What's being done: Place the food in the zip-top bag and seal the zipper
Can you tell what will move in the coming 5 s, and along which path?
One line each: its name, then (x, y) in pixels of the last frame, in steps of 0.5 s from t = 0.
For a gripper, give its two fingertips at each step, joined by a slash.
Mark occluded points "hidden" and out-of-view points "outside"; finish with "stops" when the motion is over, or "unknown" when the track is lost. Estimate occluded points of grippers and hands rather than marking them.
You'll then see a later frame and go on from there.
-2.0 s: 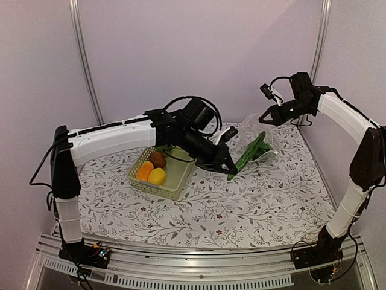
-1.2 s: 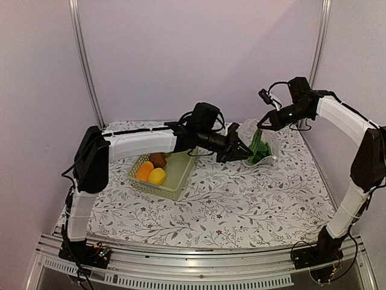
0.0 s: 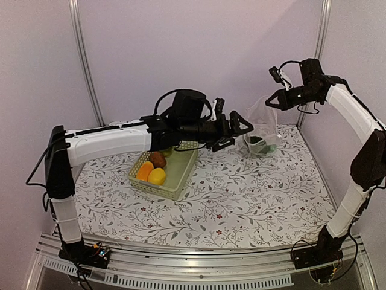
clear zip-top bag: (261, 130) (272, 121) (287, 123) (271, 148) stops
green cucumber: (256, 141) (258, 130) (281, 125) (263, 149) (264, 150) (262, 151) stops
leafy green vegetable: (264, 147) (274, 135) (286, 130) (272, 158) (270, 158) stops
yellow lemon: (157, 176) (157, 176) (157, 176) (157, 176) (157, 176) (157, 176) (157, 176) (157, 177) (157, 176) (171, 160) (214, 143)
robot's left gripper: (235, 142)/(252, 129) (204, 153)/(226, 160) (151, 156)/(174, 158) (148, 162)/(170, 164) (146, 170)/(164, 173) (148, 173)/(165, 177) (147, 175)/(165, 180) (151, 175)/(167, 180) (153, 174)/(165, 178) (159, 160)/(171, 164) (209, 135)/(221, 141)
robot's right gripper: (266, 104)/(266, 104) (278, 98)/(278, 98) (282, 101)/(282, 101) (265, 125)/(265, 125) (269, 125)/(269, 125) (269, 125)/(269, 125) (269, 126)/(269, 126) (269, 127)/(269, 127) (269, 127)/(269, 127) (269, 127)/(269, 127) (270, 123)/(270, 123)

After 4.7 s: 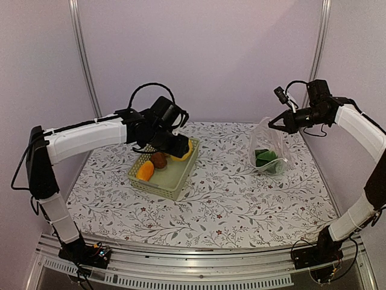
clear zip-top bag: (270, 149) (268, 148) (268, 148) (268, 148) (266, 147) (264, 147) (270, 139) (280, 129) (281, 133) (274, 149) (272, 150)
green cucumber: (262, 152) (261, 152) (261, 153) (260, 154) (257, 156) (255, 155) (257, 147) (266, 139) (272, 140) (265, 148) (264, 150)
leafy green vegetable: (268, 161) (267, 160) (267, 161) (267, 162) (264, 163) (262, 162) (268, 154) (278, 144) (280, 147) (271, 158) (269, 159)
yellow lemon: (182, 150) (235, 138) (268, 138) (268, 139) (267, 143) (272, 147) (271, 144) hidden (288, 136) (286, 146) (285, 148)
robot's left gripper: (176, 147)/(188, 151) (228, 134)/(240, 141) (261, 136)/(271, 141) (257, 141)/(269, 144) (250, 139)/(272, 137) (248, 133)/(272, 132) (240, 126)/(264, 129) (201, 137)/(221, 140) (169, 144)/(191, 147) (154, 153)/(171, 155) (144, 164)/(159, 167)
robot's right gripper: (270, 125)/(270, 125) (270, 123)/(270, 123) (269, 122)/(269, 122) (269, 122)/(269, 122) (267, 122)/(267, 122) (267, 122)/(267, 122) (284, 102)/(284, 102) (293, 92)/(293, 92) (276, 121)/(276, 121) (269, 129)/(269, 129) (270, 127)/(270, 127)

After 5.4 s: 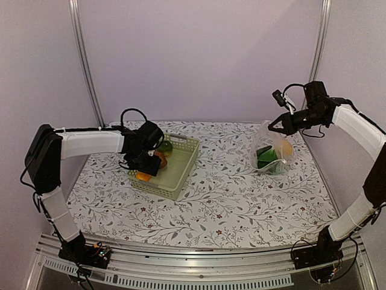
orange-yellow mango: (145, 172) (147, 173) (148, 173) (148, 173) (150, 170) (175, 163) (216, 154) (246, 156) (260, 151) (261, 148) (254, 145)
robot's left gripper: (142, 168)/(156, 172) (140, 170)/(155, 175) (143, 169)/(158, 174) (144, 173)/(156, 177) (144, 170)/(155, 174) (167, 152)/(178, 156) (212, 149)/(223, 152) (243, 154)/(251, 155) (258, 151)/(266, 147) (257, 149)/(265, 141) (250, 141)/(265, 127)

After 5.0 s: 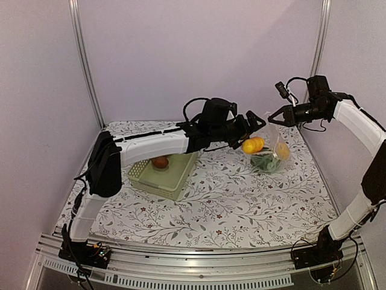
clear zip-top bag: (268, 147) (267, 143) (268, 144) (268, 142) (268, 127) (264, 128) (271, 139) (269, 148) stops
green cucumber: (261, 155) (260, 156) (260, 157) (259, 155) (251, 140) (243, 139) (261, 151) stops
leafy green vegetable: (266, 162) (267, 160) (268, 161) (268, 159) (263, 147) (257, 145) (269, 156) (266, 160) stops
yellow lemon: (282, 151) (283, 149) (283, 150) (281, 148) (271, 139) (268, 141) (278, 149) (277, 154) stops
orange-yellow mango: (253, 145) (261, 150) (262, 152) (263, 151) (268, 136) (266, 140) (283, 152) stops
robot's left gripper: (249, 138)/(265, 124) (240, 117)/(260, 111) (238, 146)/(248, 143) (246, 144)/(248, 143) (252, 115)/(252, 115) (250, 111)/(250, 111) (229, 137)/(246, 131) (177, 135)/(202, 136) (142, 152)/(162, 149) (152, 157)/(169, 150) (151, 159)/(168, 151)
robot's right gripper: (269, 120)/(269, 120) (272, 113)/(272, 113) (271, 115)/(271, 115) (271, 120)/(271, 120) (277, 100)/(277, 100) (278, 100)/(278, 100) (275, 117)/(275, 117) (272, 125)/(272, 125) stops

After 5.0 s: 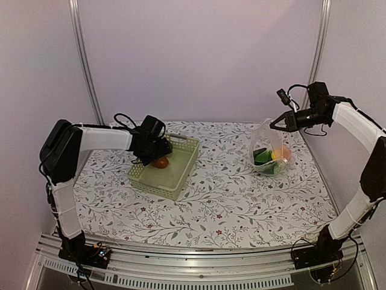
brown potato: (160, 160) (163, 163) (162, 164) (166, 160) (188, 142) (231, 137) (257, 147) (260, 151) (262, 152) (264, 149) (265, 150)
robot's left gripper: (151, 159)/(168, 151) (155, 161)/(170, 154) (155, 165)/(170, 159) (157, 164)/(170, 160) (182, 140)/(197, 137) (223, 132)/(237, 133) (258, 148)/(271, 150) (254, 149)/(267, 147) (249, 148)/(268, 140) (241, 142)/(262, 136) (239, 148)/(252, 145)

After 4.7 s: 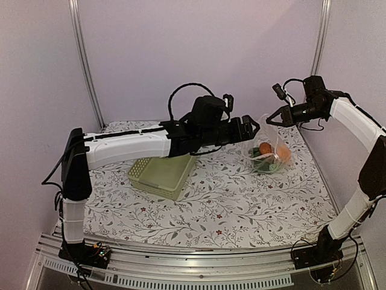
clear zip-top bag: (267, 147) (268, 148) (267, 141) (268, 133) (271, 129) (273, 130) (272, 139) (268, 147) (267, 149) (266, 151) (266, 152)
green cucumber: (256, 153) (256, 153) (252, 150) (252, 146) (253, 142) (254, 143) (260, 148) (257, 154) stops
leafy green vegetable: (264, 161) (264, 162) (263, 157) (265, 151) (268, 147) (270, 148) (270, 155) (266, 161) (265, 163) stops
yellow lemon: (278, 155) (278, 155) hidden hidden hidden (281, 144) (280, 151) (278, 157) stops
orange-yellow mango: (283, 153) (283, 153) (275, 149) (273, 143) (277, 137) hidden (281, 155) (281, 157) stops
brown potato: (265, 149) (265, 150) (266, 144) (269, 137) (272, 133) (272, 138) (272, 144) (271, 146) stops
robot's left gripper: (238, 133)/(258, 128) (237, 159)/(247, 156) (248, 151)/(248, 151) (256, 141)/(256, 141) (265, 121)/(265, 121) (266, 125)/(266, 125) (236, 145)/(255, 143) (175, 128)/(198, 126) (153, 143)/(174, 140) (153, 147)/(174, 145) (157, 149)/(176, 148)
robot's right gripper: (268, 122)/(268, 122) (267, 124)/(267, 124) (271, 119)/(271, 119) (280, 108)/(280, 108) (283, 99)/(283, 99) (286, 99)/(286, 99) (278, 120)/(278, 120) (273, 121)/(273, 121) (269, 125)/(269, 125) (270, 128)/(270, 128) (270, 129)/(270, 129)

